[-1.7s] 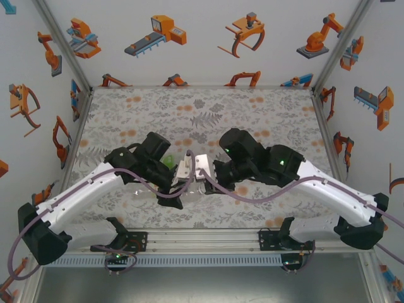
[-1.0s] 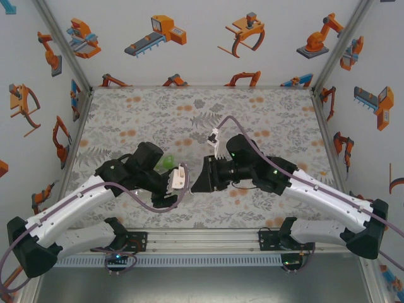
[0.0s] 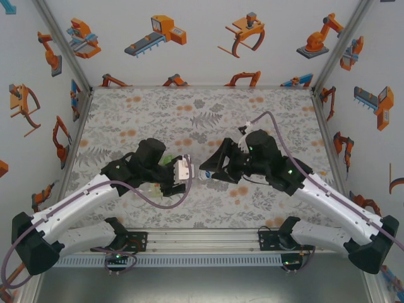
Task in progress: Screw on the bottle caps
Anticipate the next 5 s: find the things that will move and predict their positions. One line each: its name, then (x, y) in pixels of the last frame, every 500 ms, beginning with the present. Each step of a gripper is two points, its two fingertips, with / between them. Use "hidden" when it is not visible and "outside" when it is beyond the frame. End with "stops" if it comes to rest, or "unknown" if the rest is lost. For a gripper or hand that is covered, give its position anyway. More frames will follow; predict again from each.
clear unlabeled bottle: (181, 179) (186, 184) (188, 187) (187, 188) (187, 187) (186, 185) (187, 180) (188, 180) (188, 183) stops
blue and white cap: (205, 175) (207, 179) (208, 182) (208, 184) (208, 183) (206, 180) (207, 175) (209, 174) (209, 177) stops
robot's left gripper: (193, 174)/(193, 189) (196, 181)/(195, 195) (198, 185)/(196, 198) (198, 186)/(196, 200) (198, 186)/(196, 200) (197, 184)/(196, 197) (196, 176)/(197, 189) (197, 172)/(198, 187) (199, 178)/(199, 192) (199, 180)/(198, 195) (199, 181)/(198, 196)
robot's right gripper: (207, 156)/(216, 164) (211, 166)/(217, 153) (208, 185)/(208, 169) (207, 185)/(206, 172) (206, 183)/(206, 173) (204, 173)/(206, 167) (212, 161)/(217, 165) (210, 154)/(220, 159) (211, 166)/(217, 156) (208, 179)/(210, 165) (206, 178)/(206, 168)

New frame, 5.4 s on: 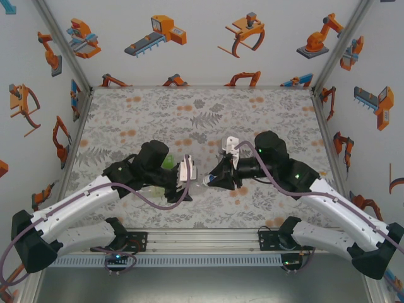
robot's left gripper: (199, 181)/(198, 196) (195, 173)/(198, 187) (196, 173)/(198, 187) (197, 180)/(197, 195) (198, 183)/(197, 197) (197, 183)/(197, 198) (197, 183)/(197, 198) (193, 177)/(195, 191) (193, 175)/(196, 189) (195, 181)/(195, 196) (197, 184)/(196, 199)
robot's right gripper: (205, 176)/(206, 168) (212, 158)/(217, 161) (210, 155)/(219, 159) (211, 165)/(216, 155) (208, 182)/(208, 168) (207, 183)/(207, 171) (206, 180)/(206, 172) (207, 162)/(212, 163) (211, 159)/(217, 164) (209, 166)/(213, 158) (207, 183)/(206, 169)

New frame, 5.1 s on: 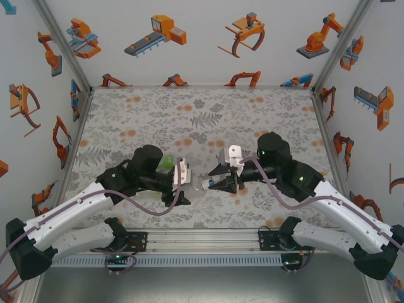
clear unlabeled bottle: (186, 188) (186, 188) (185, 186) (183, 180) (185, 180) (189, 185) (191, 188) (192, 190) (193, 191) (194, 181) (200, 157)
blue and white cap: (208, 184) (208, 184) (207, 181) (206, 174) (205, 174) (206, 180) (203, 185) (204, 188) (204, 189) (205, 176) (209, 145)
robot's left gripper: (197, 184)/(196, 199) (197, 184)/(196, 200) (195, 181)/(195, 196) (191, 173)/(194, 187) (193, 171)/(196, 185) (203, 177)/(201, 194) (202, 185)/(193, 204) (204, 187)/(194, 204) (204, 189)/(193, 206) (204, 178)/(199, 197) (206, 147)/(211, 163)
robot's right gripper: (206, 183)/(206, 171) (206, 185)/(205, 175) (204, 173)/(206, 166) (208, 159)/(213, 163) (207, 154)/(214, 158) (212, 156)/(213, 142) (219, 183)/(212, 163) (211, 192)/(203, 175) (208, 191)/(202, 178) (206, 178)/(204, 165) (209, 131)/(215, 126)

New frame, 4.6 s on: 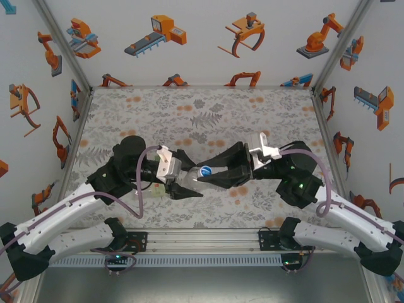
clear unlabeled bottle: (194, 179) (201, 151) (210, 149) (228, 136) (232, 122) stops
blue and white cap: (205, 172) (210, 138) hidden hidden hidden hidden hidden (233, 109) stops
robot's left gripper: (205, 173)/(202, 191) (205, 145)/(211, 160) (198, 135)/(211, 159) (177, 137)/(193, 154) (176, 150)/(191, 166) (177, 151)/(191, 167) (171, 149)/(186, 163) (156, 154)/(174, 160) (141, 158)/(160, 162) (130, 165)/(150, 167) (130, 166)/(150, 168)
robot's right gripper: (204, 171)/(203, 159) (212, 127)/(217, 123) (215, 126)/(222, 124) (230, 110)/(237, 109) (233, 100)/(239, 98) (230, 100)/(240, 97) (233, 94)/(247, 90) (208, 124)/(218, 114) (174, 179)/(175, 163) (162, 192)/(161, 177) (163, 195)/(163, 183)

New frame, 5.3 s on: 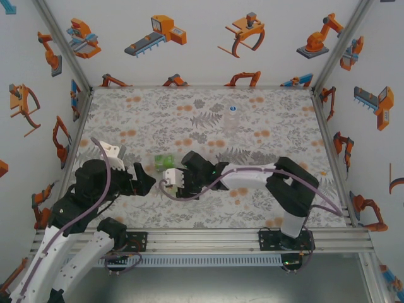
bottle with pale green label: (169, 187) (186, 182) (186, 188) (184, 189) (182, 187) (174, 179) (165, 172) stops
robot's left gripper: (131, 166)/(151, 168) (149, 165)/(165, 175) (168, 172)/(176, 189) (184, 184)/(187, 200) (186, 187)/(187, 198) (176, 178)/(182, 189) (162, 168)/(171, 177) stops
robot's right gripper: (176, 195)/(176, 182) (198, 190)/(193, 178) (197, 195)/(187, 189) (190, 195)/(179, 191) (192, 195)/(177, 190) (199, 182)/(193, 166) (215, 163)/(231, 148) (220, 171)/(233, 169) (216, 169)/(227, 167) (212, 168)/(222, 166) (211, 167)/(220, 165)

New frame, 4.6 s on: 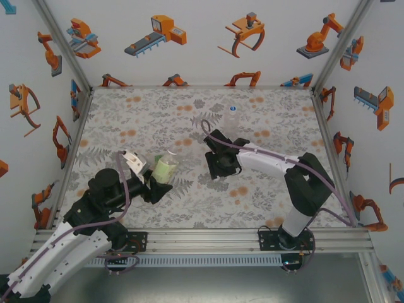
robot's right gripper: (211, 168)/(221, 166) (211, 167)/(220, 165) (209, 168)/(218, 166) (209, 170)/(218, 168) (208, 168)/(216, 166) (207, 169)/(216, 167) (207, 167)/(215, 165) (207, 167)/(216, 164) (208, 168)/(216, 166) (209, 170)/(217, 167) (207, 168)/(210, 168)

